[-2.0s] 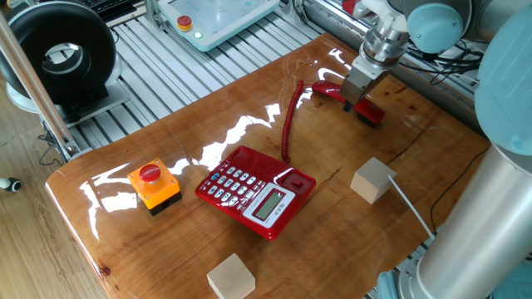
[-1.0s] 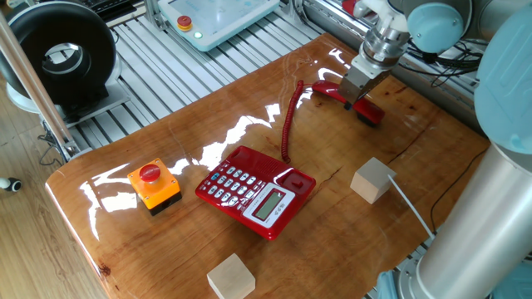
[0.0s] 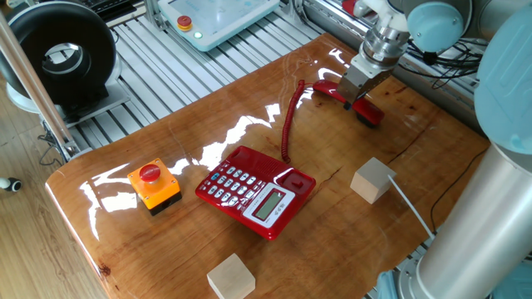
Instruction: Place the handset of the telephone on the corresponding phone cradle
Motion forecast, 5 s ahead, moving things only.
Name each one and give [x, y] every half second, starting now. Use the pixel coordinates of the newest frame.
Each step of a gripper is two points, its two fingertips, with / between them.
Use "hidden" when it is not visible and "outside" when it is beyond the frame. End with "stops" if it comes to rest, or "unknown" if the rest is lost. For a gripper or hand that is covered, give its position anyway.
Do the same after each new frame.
red telephone handset: [348, 101] [347, 101] [346, 100] [345, 99] [337, 97] [326, 98] [315, 99] [307, 105] [301, 118] [295, 131] [297, 133]
gripper: [345, 107]/[356, 99] [346, 105]/[355, 100] [344, 104]/[352, 99] [342, 102]/[351, 97] [335, 100]/[344, 95] [325, 97]/[335, 93] [314, 99]/[324, 94] [299, 110]/[308, 104] [291, 129]/[299, 122] [290, 139]/[298, 131] [299, 139]/[307, 130]

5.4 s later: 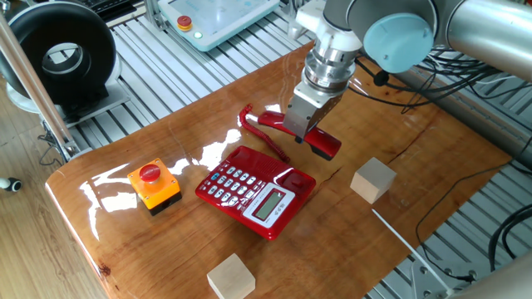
red telephone handset: [300, 132] [303, 132] [303, 134] [303, 132] [302, 132] [298, 135] [296, 144] stops
gripper: [299, 138]/[308, 130] [301, 136]/[310, 128] [302, 138]/[311, 130] [304, 136]/[312, 128] [302, 136]/[310, 128] [295, 141]/[304, 134] [290, 152]/[299, 144] [293, 152]/[303, 144] [293, 152]/[303, 144] [293, 152]/[303, 143] [298, 151]/[308, 142]

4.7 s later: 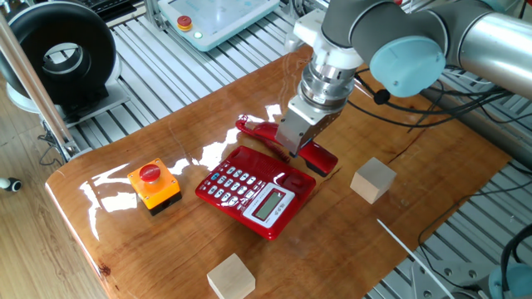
red telephone handset: [297, 146] [298, 146] [299, 146] [297, 147] [287, 153] [276, 159] [270, 162] stops
gripper: [294, 151]/[304, 143] [299, 151]/[309, 142] [298, 151]/[308, 143] [293, 151]/[303, 143] [273, 160]/[285, 152] [269, 166]/[279, 157] stops

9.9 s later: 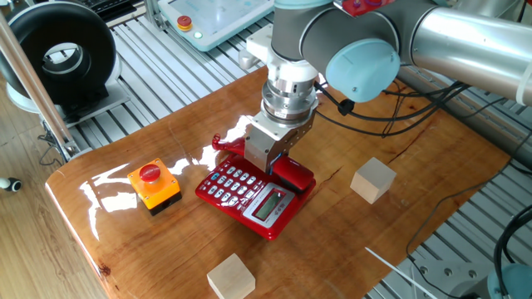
gripper: [270, 168]/[280, 159] [270, 169]/[280, 160] [270, 169]/[281, 160] [270, 168]/[280, 159] [269, 167]/[279, 158] [266, 168]/[278, 157] [264, 169]/[278, 157] [265, 169]/[278, 157] [267, 170]/[281, 158] [267, 171]/[280, 159] [262, 175]/[282, 157]

